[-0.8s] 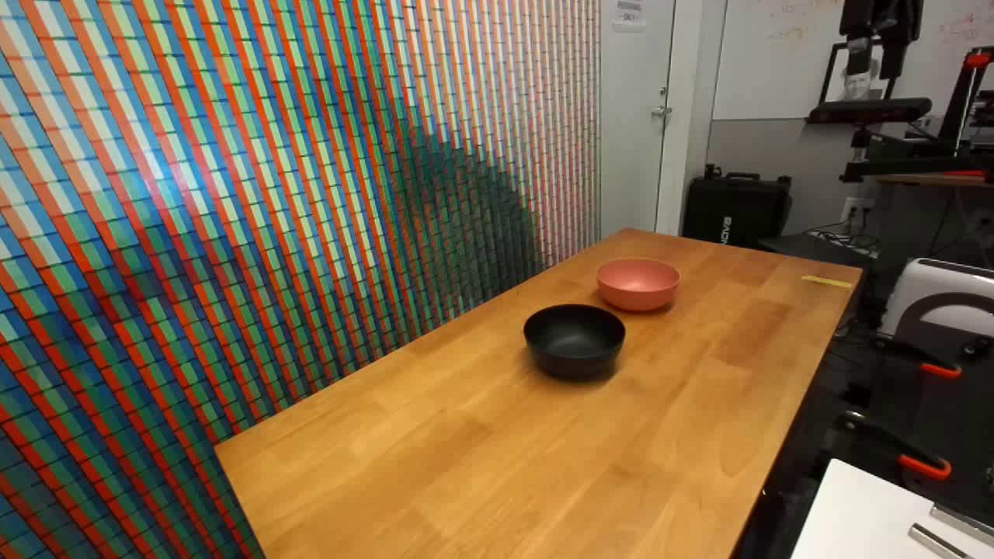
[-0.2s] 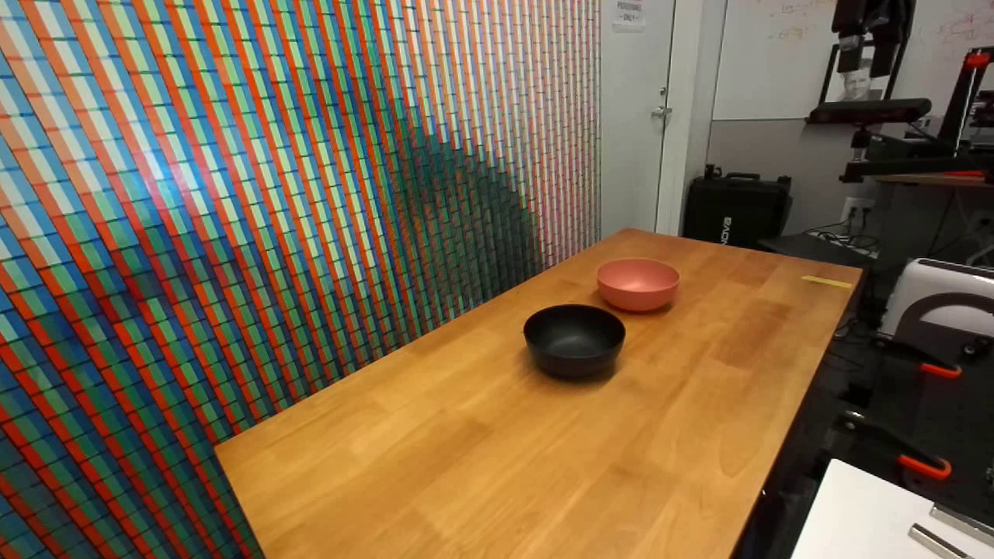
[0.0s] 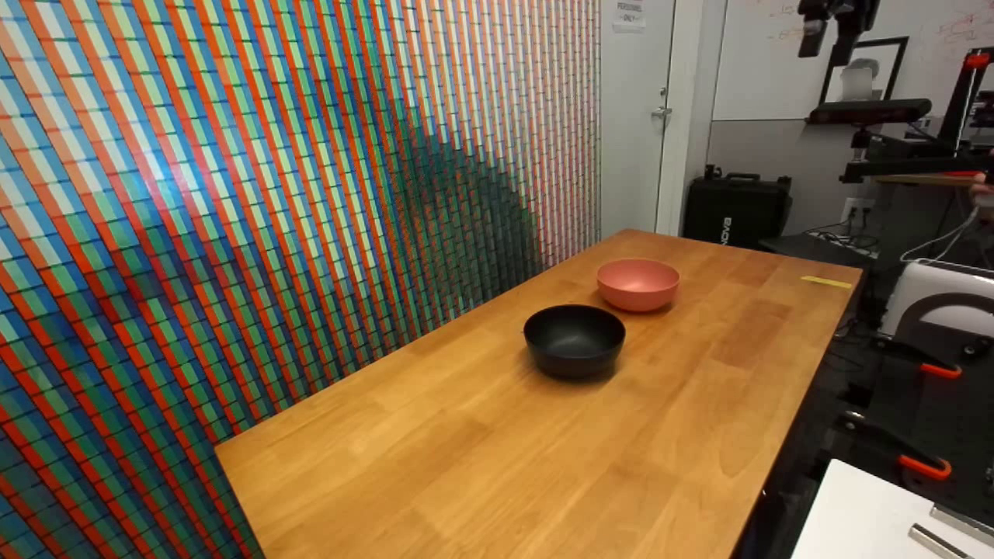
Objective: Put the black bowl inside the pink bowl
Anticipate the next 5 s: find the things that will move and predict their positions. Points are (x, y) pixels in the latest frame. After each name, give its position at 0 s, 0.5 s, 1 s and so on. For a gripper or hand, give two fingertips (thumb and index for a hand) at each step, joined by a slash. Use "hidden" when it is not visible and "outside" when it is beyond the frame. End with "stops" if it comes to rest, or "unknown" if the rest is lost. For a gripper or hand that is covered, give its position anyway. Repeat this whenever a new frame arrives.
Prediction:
black bowl: (575, 340) (575, 340) (575, 340) (575, 340) (579, 339) (584, 339) (590, 335) (585, 315) (568, 266) (593, 233) (623, 216)
human hand: (978, 177)/(972, 191) (919, 240)/(910, 266) (900, 298)/(890, 310) outside outside outside outside (893, 283)/(885, 304) (888, 258)/(881, 279) (911, 266)/(903, 286) (933, 283)/(927, 303)
gripper: (840, 65)/(811, 58) (713, 98)/(679, 92) (663, 200)/(630, 210) (657, 263)/(628, 284) (649, 305)/(621, 329) (632, 323)/(615, 338) (618, 325)/(613, 328) (620, 305)/(617, 307) (606, 253)/(604, 254) (623, 214)/(621, 214) (662, 209)/(660, 209)

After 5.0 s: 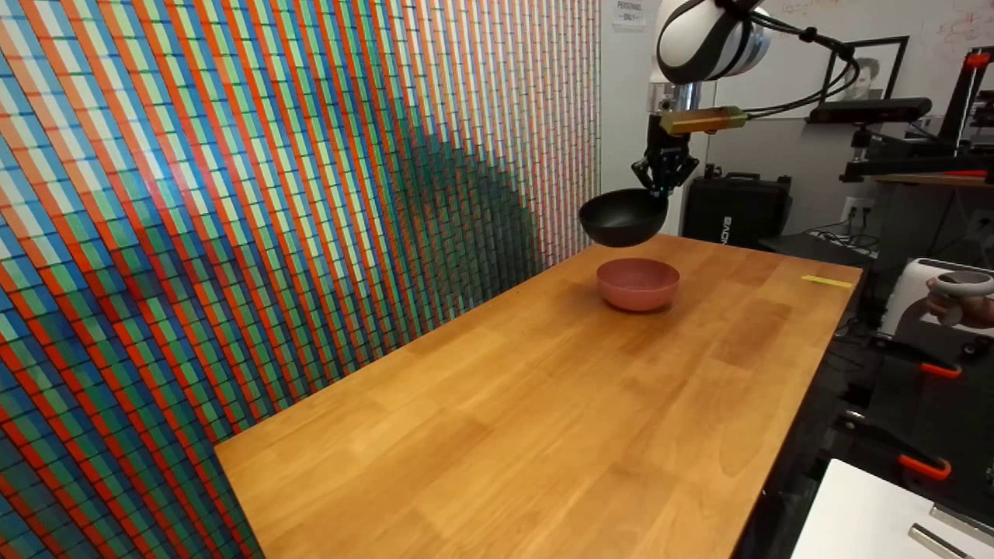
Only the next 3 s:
black bowl: (623, 216) (651, 246) (651, 250) (644, 265) (638, 276) stops
human hand: (933, 283)/(927, 303) (935, 300)/(924, 317) (904, 301)/(896, 318) (895, 282)/(892, 303) (897, 252)/(897, 275) (925, 196)/(923, 218) (938, 179)/(932, 193)
gripper: (662, 209)/(660, 209) (691, 235)/(690, 236) (690, 239)/(688, 239) (680, 241)/(677, 241) (678, 228)/(653, 233) (674, 176)/(634, 178) (694, 107)/(659, 108)

